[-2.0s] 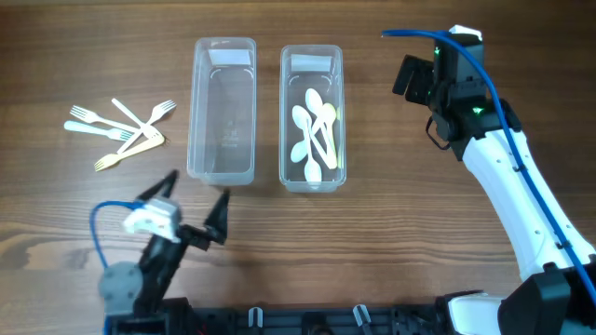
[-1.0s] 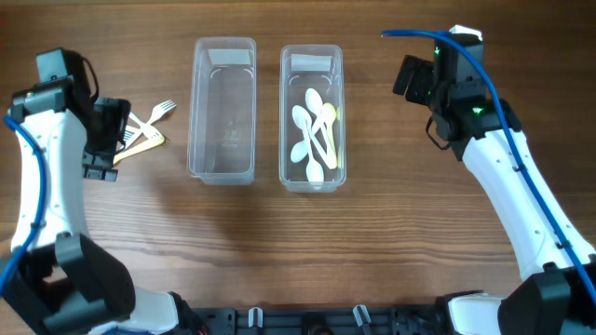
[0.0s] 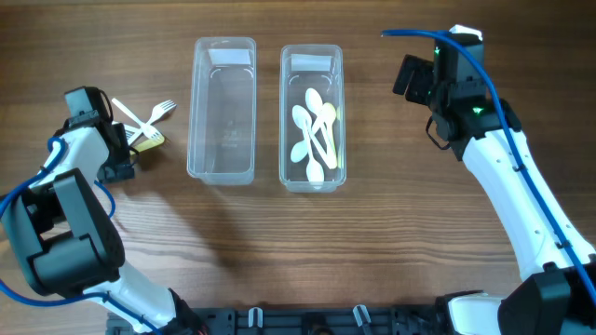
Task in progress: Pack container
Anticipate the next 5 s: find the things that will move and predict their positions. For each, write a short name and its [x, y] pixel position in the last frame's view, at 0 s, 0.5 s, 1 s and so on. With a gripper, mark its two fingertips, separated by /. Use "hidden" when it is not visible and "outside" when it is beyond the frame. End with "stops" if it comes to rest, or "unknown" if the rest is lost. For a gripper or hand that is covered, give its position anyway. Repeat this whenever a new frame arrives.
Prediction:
yellow plastic fork: [129, 153] [130, 153] [132, 153] [138, 175] [141, 185] [133, 161] [120, 125] [198, 90] [225, 123] [223, 129] [223, 129]
robot's left gripper: [123, 174]/[118, 145] [114, 172]/[109, 150] [112, 165]/[109, 155] [105, 164]/[105, 164] [102, 176]/[106, 143] [124, 178]/[126, 173] [92, 142]/[94, 136] [209, 55]/[216, 54] [152, 62]/[205, 56] [77, 136]/[92, 98] [101, 117]/[108, 94]

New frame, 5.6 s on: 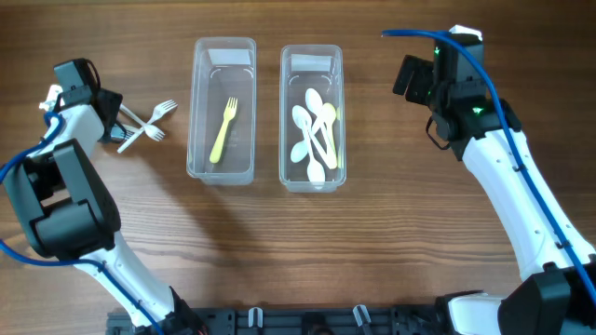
white plastic fork: [102, 120] [101, 101] [99, 83] [115, 76] [203, 117] [237, 133] stops
white plastic fork: [141, 123] [141, 123] [141, 123] [141, 123] [141, 123] [141, 123] [141, 123] [155, 115] [178, 100] [200, 86] [220, 104]
robot's left gripper: [100, 127]/[109, 102] [103, 124]/[107, 112] [105, 126]/[105, 126] [133, 65]/[133, 64] [199, 75]/[243, 73] [114, 123]/[143, 88] [131, 134]/[154, 104] [134, 128]/[147, 111] [123, 105]/[123, 104] [194, 66]/[194, 66] [169, 84]/[217, 77]

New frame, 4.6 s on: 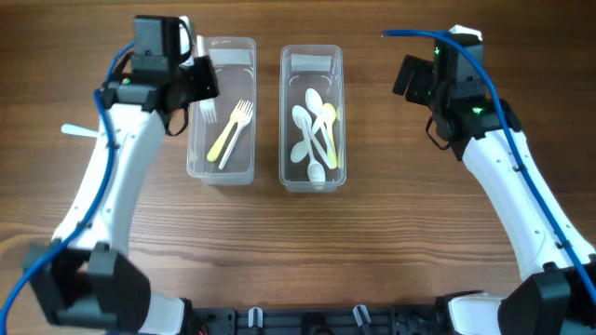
white plastic fork: [205, 83] [223, 109] [235, 125] stops
white plastic fork: hidden hidden [150, 126] [150, 126] [160, 128] [130, 82] [193, 115] [231, 136] stops
robot's left gripper: [205, 76]/[206, 76] [134, 83]/[186, 73] [98, 97]/[149, 95] [142, 117]/[181, 128] [163, 125]/[164, 125] [131, 72]/[131, 72] [203, 88]/[203, 88] [183, 84]/[230, 85] [92, 152]/[105, 104] [89, 155]/[94, 119] [103, 147]/[107, 122]

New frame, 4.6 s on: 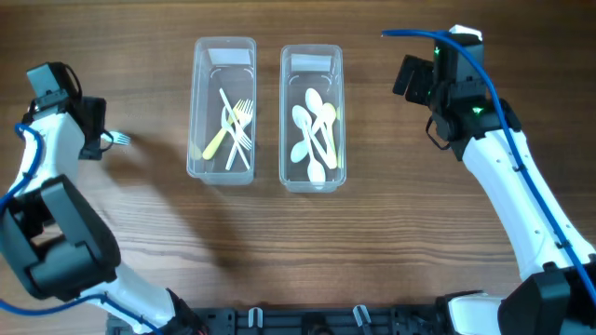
light blue plastic fork: [96, 134] [97, 135] [106, 140] [96, 79] [224, 81] [239, 114] stops
robot's left gripper: [91, 148]/[95, 114] [105, 142]/[107, 126] [115, 144]/[115, 143] [100, 67]/[100, 66] [213, 87]/[234, 90] [85, 68]/[140, 50] [57, 87]/[110, 63] stops
robot's right gripper: [407, 67]/[454, 80] [407, 67]/[454, 80] [407, 67]/[454, 80] [407, 67]/[454, 80] [407, 67]/[454, 80] [407, 67]/[454, 80] [407, 67]/[454, 80] [407, 67]/[455, 80] [494, 54]/[554, 73] [525, 174]/[577, 184] [452, 163]/[486, 177]

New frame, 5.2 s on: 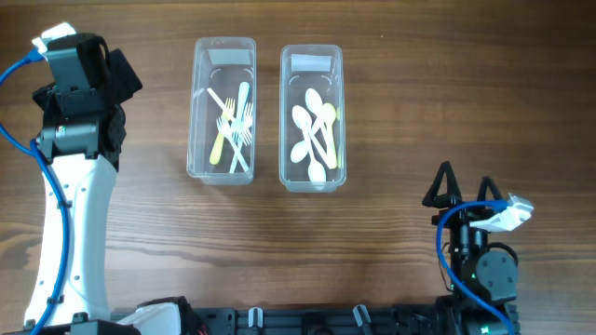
robot's left gripper: [56, 88]/[109, 63] [56, 88]/[109, 63] [56, 88]/[109, 63] [25, 94]/[84, 61] outside/[2, 209] [101, 187]/[159, 176] [144, 194]/[193, 186] [141, 196]/[191, 190] [164, 191]/[214, 198] stops
robot's right gripper: [446, 164]/[482, 177] [430, 170]/[481, 171] stops

